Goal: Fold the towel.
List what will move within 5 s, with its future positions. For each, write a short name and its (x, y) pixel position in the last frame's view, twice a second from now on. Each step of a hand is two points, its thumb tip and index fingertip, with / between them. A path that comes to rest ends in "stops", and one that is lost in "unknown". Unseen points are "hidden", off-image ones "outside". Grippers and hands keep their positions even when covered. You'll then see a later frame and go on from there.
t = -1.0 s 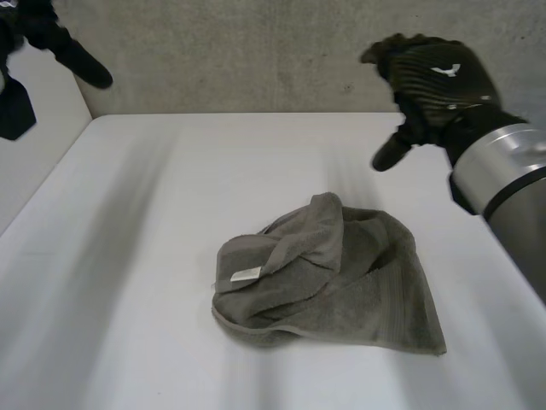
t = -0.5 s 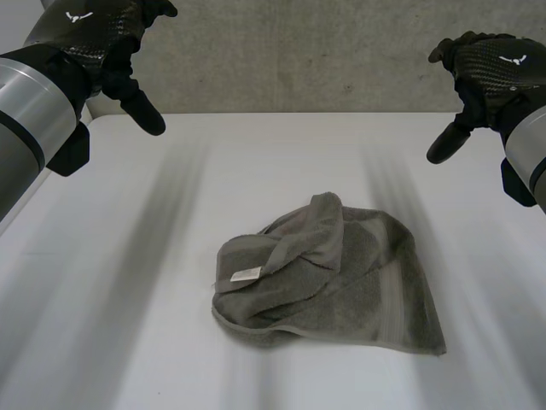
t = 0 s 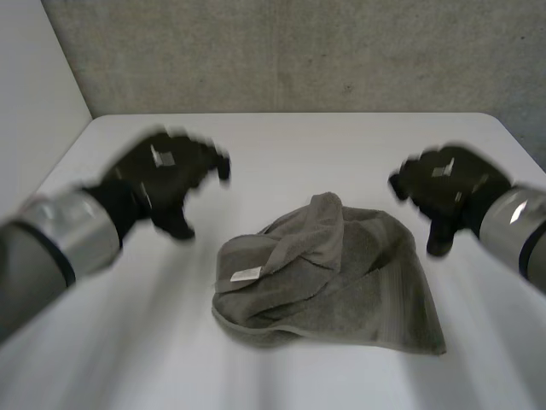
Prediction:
gray towel: (328, 276) (329, 276) (320, 239) (303, 209) (294, 237) (308, 238) (313, 241) (317, 243) (319, 244) stops
left hand: (188, 236)/(225, 178) (205, 340)/(245, 291) (230, 235)/(255, 184) (200, 202)/(214, 157) (230, 248)/(248, 205) (239, 263)/(254, 226) (249, 277)/(267, 227) (234, 297)/(257, 235) (201, 306)/(224, 254) (198, 297)/(221, 250) (200, 302)/(223, 255)
right hand: (437, 251)/(398, 195) (348, 372)/(314, 309) (363, 226)/(350, 192) (341, 205)/(314, 171) (372, 282)/(341, 204) (416, 257)/(402, 219) (454, 238)/(444, 218) (475, 229)/(463, 210) (474, 230)/(462, 213) (470, 233)/(458, 216) (469, 235)/(457, 218)

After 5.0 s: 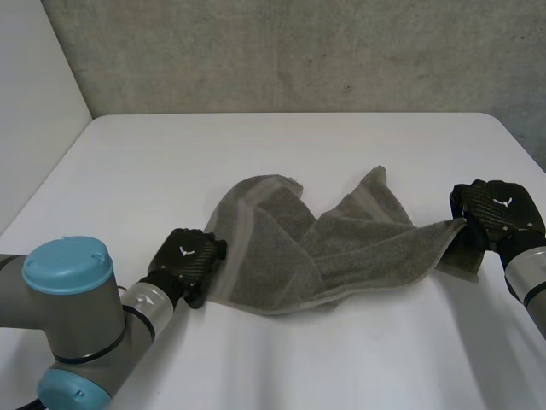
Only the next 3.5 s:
gray towel: (321, 247) (322, 247) (324, 247) (324, 248) (326, 247) (328, 239) (336, 212) (322, 248)
left hand: (200, 302)/(223, 255) (204, 287)/(223, 246) (208, 271)/(224, 238) (208, 274)/(225, 245) (214, 262)/(227, 242) (208, 246)/(220, 225) (162, 155)/(170, 135) (149, 179)/(159, 162)
right hand: (469, 235)/(457, 218) (469, 236)/(457, 219) (468, 236)/(456, 220) (468, 237)/(456, 220) (468, 237)/(456, 220) (480, 215)/(468, 198) (515, 143)/(502, 124) (476, 201)/(456, 187)

